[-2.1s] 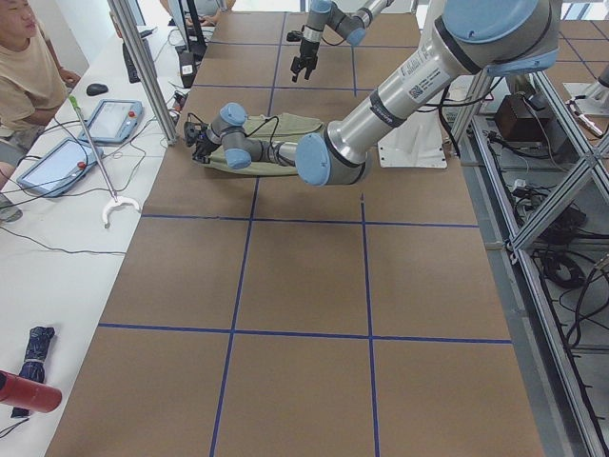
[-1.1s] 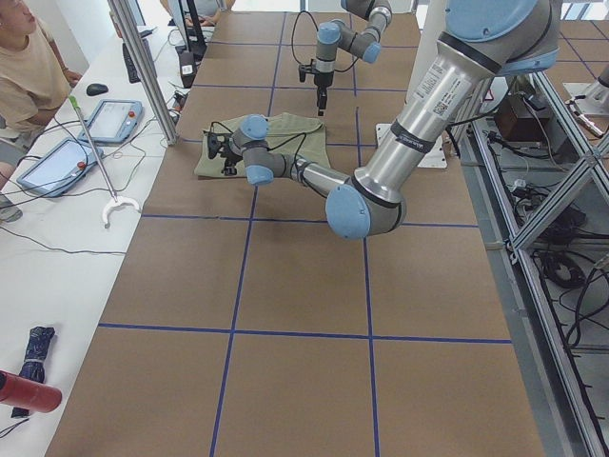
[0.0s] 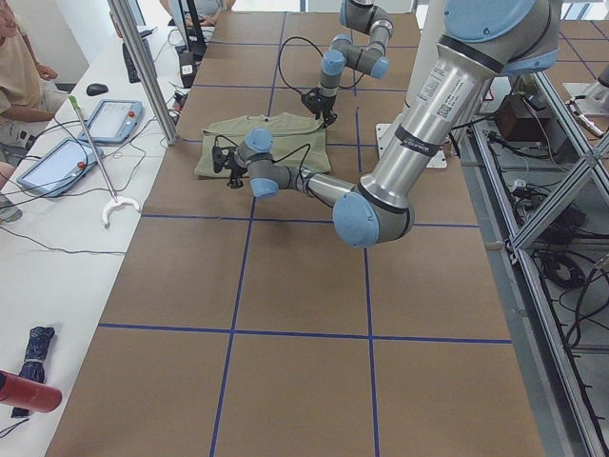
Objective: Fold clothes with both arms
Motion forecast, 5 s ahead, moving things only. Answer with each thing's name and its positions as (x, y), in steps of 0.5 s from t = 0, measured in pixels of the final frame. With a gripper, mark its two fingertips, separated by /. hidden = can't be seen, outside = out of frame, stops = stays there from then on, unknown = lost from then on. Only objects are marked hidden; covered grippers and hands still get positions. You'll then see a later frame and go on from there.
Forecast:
robot's left gripper: (229, 185)/(228, 169) (231, 185)/(229, 170) (232, 185)/(230, 169) (233, 183)/(231, 167) (234, 180)/(231, 164) (234, 178)/(231, 162) (235, 176)/(233, 160) stops
robot's right gripper: (325, 128)/(318, 120) (324, 127)/(320, 123) (321, 122)/(321, 122) (324, 113)/(324, 113) (327, 114)/(323, 108) (320, 111)/(311, 97) (302, 120)/(294, 106) (295, 122)/(287, 107) (290, 111)/(282, 97) (283, 112)/(276, 97) (270, 126)/(263, 110)

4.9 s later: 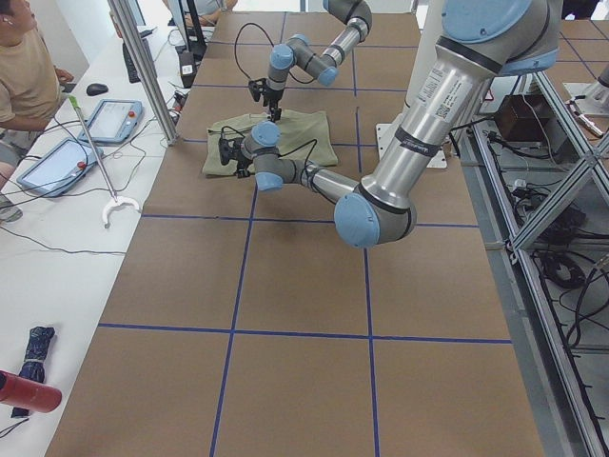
robot's right gripper: (273, 122)/(266, 107) (266, 127)/(260, 112) (259, 116)/(253, 101) (254, 112)/(248, 96) (249, 123)/(244, 108) (249, 127)/(244, 111) (241, 111)/(237, 95) (249, 108)/(245, 93) (277, 110)/(277, 98) (301, 120)/(308, 111) (312, 122)/(320, 114)

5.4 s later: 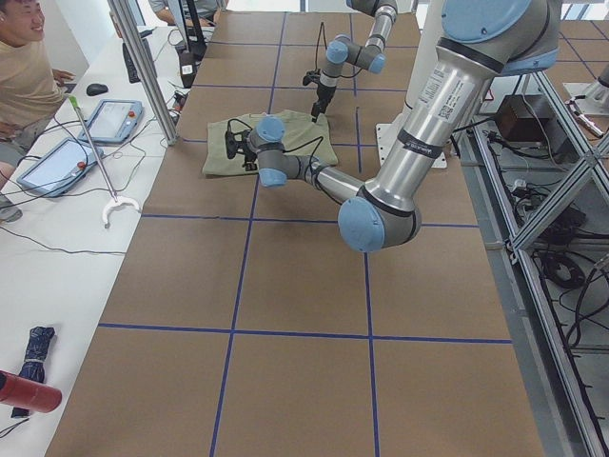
robot's left gripper: (244, 166)/(242, 149) (244, 166)/(242, 150) (244, 166)/(242, 149) (245, 165)/(243, 149) (252, 163)/(250, 146) (295, 153)/(291, 137) (323, 163)/(319, 148) (331, 173)/(326, 159) (336, 172)/(332, 160) (337, 173)/(334, 163) (337, 169)/(336, 166)
robot's right gripper: (315, 123)/(323, 114) (316, 124)/(322, 117) (318, 123)/(320, 120) (319, 122)/(320, 121) (324, 123)/(325, 123) (329, 122)/(329, 121) stops

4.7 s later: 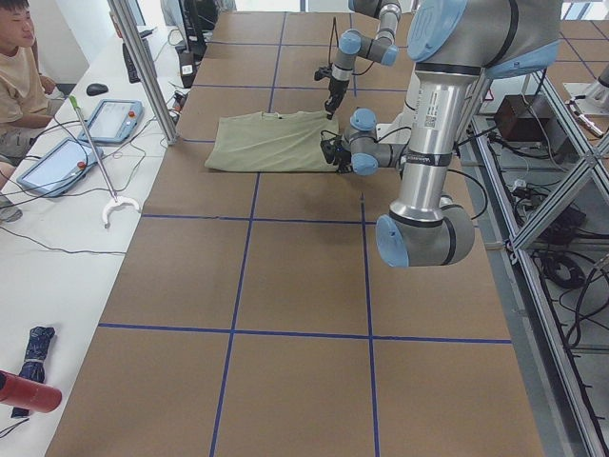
robot's left gripper: (338, 172)/(334, 164) (337, 165)/(336, 165) (342, 143)/(342, 142) (338, 116)/(338, 115) (295, 117)/(295, 116) (264, 133)/(264, 133) (248, 145)/(247, 144) (222, 160)/(221, 151) (230, 171)/(231, 159) (223, 205)/(230, 194) (198, 241)/(210, 227)
robot's right gripper: (330, 120)/(330, 119) (329, 120)/(330, 119) (337, 113)/(338, 113) (329, 92)/(330, 92) (291, 94)/(292, 95) (265, 105)/(267, 105) (257, 115)/(258, 116) (239, 107)/(249, 105) (236, 88)/(248, 83) (254, 61)/(258, 53) (266, 44)/(266, 36)

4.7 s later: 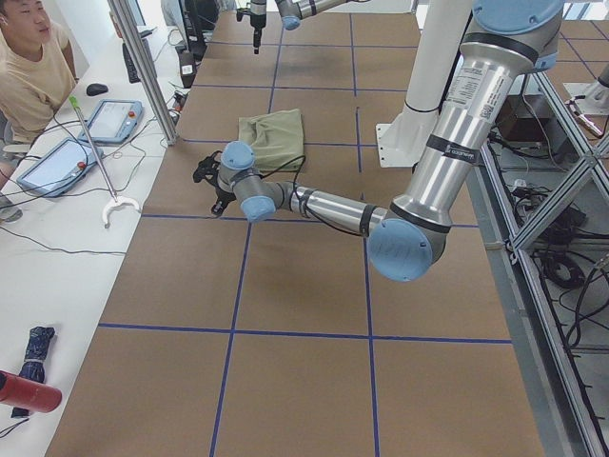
robot's left gripper: (214, 222)/(223, 210) (190, 255)/(204, 239) (204, 296)/(221, 266) (220, 313)/(234, 282) (221, 320)/(233, 289) (231, 316)/(242, 285) (233, 316)/(244, 284) (238, 308)/(247, 276) stops
robot's right gripper: (261, 51)/(262, 44) (269, 37)/(270, 29) (278, 29)/(278, 21) (283, 30)/(283, 22) (284, 27)/(284, 19) (285, 20)/(285, 12) stops

